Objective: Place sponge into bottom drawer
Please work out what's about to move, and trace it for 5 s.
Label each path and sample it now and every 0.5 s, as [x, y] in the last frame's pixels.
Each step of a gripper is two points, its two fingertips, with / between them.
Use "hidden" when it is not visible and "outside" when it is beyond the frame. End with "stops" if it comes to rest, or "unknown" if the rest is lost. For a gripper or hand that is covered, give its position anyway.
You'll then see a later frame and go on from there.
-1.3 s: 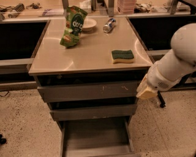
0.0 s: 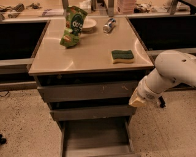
robot gripper with yellow fingers: [130, 104]/[130, 101] [131, 113]/[132, 92] [132, 121]/[134, 84] [137, 113]/[138, 74] [141, 99]/[142, 57] [142, 88]/[145, 45] [137, 79]/[142, 40] [132, 67]/[138, 35] [127, 64]/[134, 36] [123, 64]/[128, 41] [119, 65]/[123, 46]

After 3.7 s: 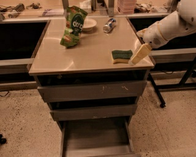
green and yellow sponge: [123, 57] [123, 57] [123, 57] [122, 57] [121, 57] [121, 57] [121, 58] [122, 61] [126, 73] [129, 83] [128, 90]
robot gripper with yellow fingers: [130, 64]/[137, 33] [126, 64]/[132, 38] [122, 64]/[127, 43] [118, 64]/[123, 47] [118, 63]/[122, 49] [118, 63]/[121, 50] [118, 63]/[121, 51] [120, 66]/[122, 53] [125, 79]/[125, 64] [129, 90]/[127, 74] [127, 98]/[126, 81]

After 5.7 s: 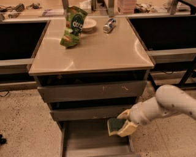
green and yellow sponge: [118, 127] [111, 144] [110, 146] [110, 146] [108, 144] [106, 142] [107, 141] [105, 141] [102, 138] [101, 136] [101, 134]
robot gripper with yellow fingers: [118, 134]/[117, 118] [113, 151]/[110, 136] [111, 152]/[109, 137] [110, 152]/[108, 138] [109, 150]/[107, 136] [106, 148]/[106, 135] [106, 147]/[106, 134] [104, 146]/[104, 134] [102, 143]/[102, 131] [101, 141]/[100, 129] [101, 139]/[101, 128]

